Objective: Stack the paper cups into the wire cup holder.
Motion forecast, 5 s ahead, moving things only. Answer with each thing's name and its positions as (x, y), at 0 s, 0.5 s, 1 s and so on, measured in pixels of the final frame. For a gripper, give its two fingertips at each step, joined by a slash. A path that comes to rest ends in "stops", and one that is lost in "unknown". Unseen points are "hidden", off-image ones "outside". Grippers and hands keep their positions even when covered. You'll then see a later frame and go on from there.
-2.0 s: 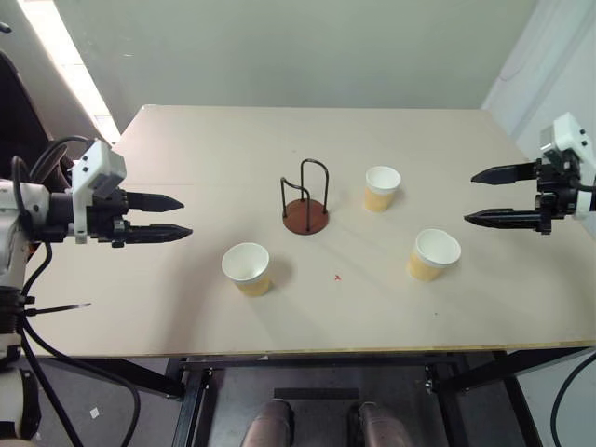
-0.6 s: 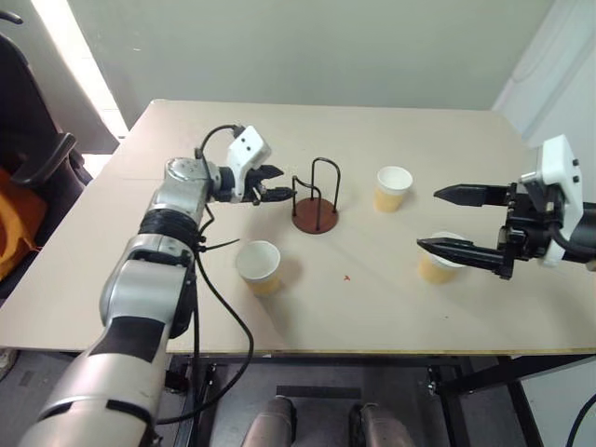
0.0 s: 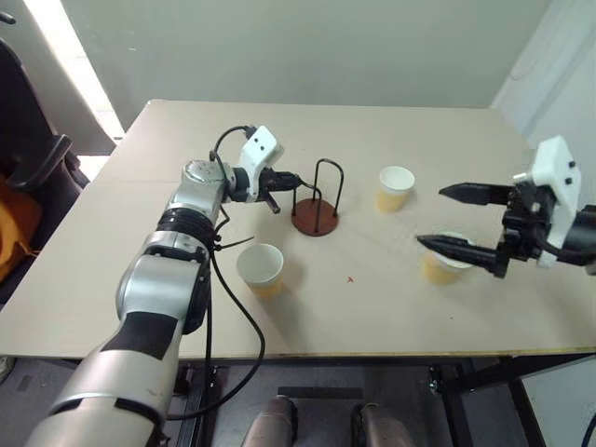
wire cup holder with wooden base: (317, 202) (357, 256) (364, 270) (362, 271) (360, 270) (354, 268) (351, 267) (349, 267) stops
yellow and white paper cup: (448, 258) (452, 259) (451, 258) (449, 258) (446, 257) (441, 243) (413, 221) (368, 247) (346, 261) stops
yellow and white paper cup: (395, 189) (396, 189) (396, 190) (393, 190) (391, 189) (384, 188) (380, 187) stops
yellow and white paper cup: (261, 270) (261, 272) (264, 271) (261, 272) (259, 272) (254, 272) (249, 273) (248, 273) (247, 273) (244, 276) (241, 277)
left gripper: (300, 179)/(302, 183) (341, 222)/(342, 226) (354, 236)/(354, 241) (328, 214)/(325, 253) (284, 204)/(282, 256) (267, 203)/(268, 256) (260, 200)/(264, 254) (259, 201)/(264, 254) (262, 173)/(275, 223) (259, 176)/(278, 221) (250, 173)/(274, 215)
right gripper: (439, 192)/(416, 237) (455, 219)/(441, 264) (455, 233)/(444, 280) (471, 237)/(459, 281) (449, 243)/(440, 278) (442, 242)/(434, 256) (423, 215)/(420, 229) (384, 225)/(394, 245) (360, 176)/(379, 226) (369, 178)/(377, 215) (372, 183)/(374, 200)

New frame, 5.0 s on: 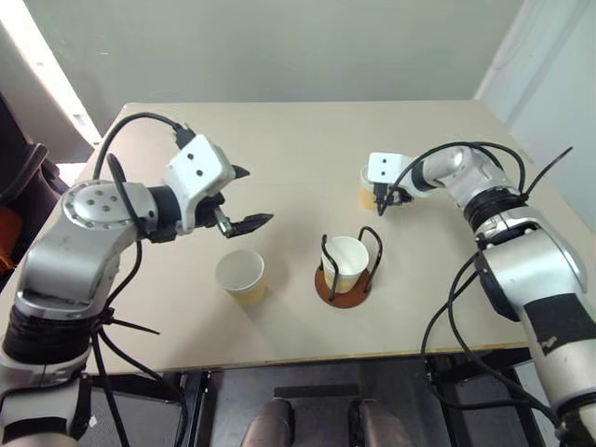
yellow and white paper cup: (376, 188) (379, 178) (375, 163) (351, 212) (343, 231) (339, 243) (340, 256) (341, 257) (344, 258) (349, 257) (355, 256)
yellow and white paper cup: (241, 277) (241, 275) (238, 279) (235, 277) (235, 277) (235, 277) (235, 276) (235, 276) (245, 270) (298, 239) (351, 209)
left gripper: (250, 173)/(274, 215) (250, 175)/(269, 220) (252, 183)/(256, 240) (247, 197)/(249, 251) (246, 204)/(249, 258) (247, 202)/(250, 255) (245, 204)/(246, 255) (236, 220)/(230, 260) (261, 240)/(251, 266) (314, 208)/(308, 226) (367, 176)/(365, 186)
right gripper: (372, 183)/(374, 200) (382, 179)/(381, 186) (395, 166)/(391, 178) (372, 215)/(370, 226) (362, 229)/(367, 244) (348, 214)/(376, 256) (337, 203)/(368, 257) (314, 171)/(318, 229) (337, 183)/(335, 239) (397, 195)/(392, 249) (456, 207)/(449, 260)

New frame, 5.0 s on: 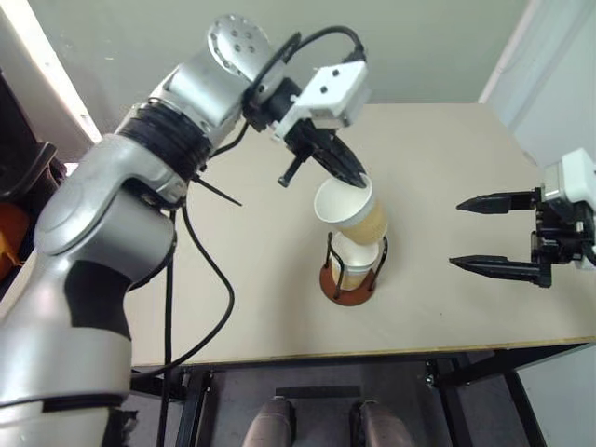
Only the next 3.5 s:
wire cup holder with wooden base: (351, 269) (360, 271) (367, 272) (367, 272) (359, 272) (352, 270) (346, 267) (346, 268)
yellow and white paper cup: (353, 263) (362, 265) (370, 266) (371, 267) (362, 267) (355, 265) (348, 263) (348, 264)
yellow and white paper cup: (355, 256) (365, 259) (372, 260) (373, 262) (365, 262) (357, 259) (349, 257) (349, 258)
yellow and white paper cup: (351, 209) (361, 224) (368, 239) (376, 254) (367, 255) (358, 252) (350, 250) (350, 250)
left gripper: (367, 176)/(365, 186) (381, 197)/(377, 207) (394, 218)/(386, 227) (400, 191)/(375, 223) (238, 194)/(235, 225) (138, 225)/(150, 250) (146, 225)/(160, 250) (162, 224)/(174, 250)
right gripper: (456, 207)/(449, 260) (465, 212)/(452, 266) (474, 219)/(457, 275) (468, 211)/(453, 267) (464, 195)/(452, 238) (473, 194)/(466, 232) stops

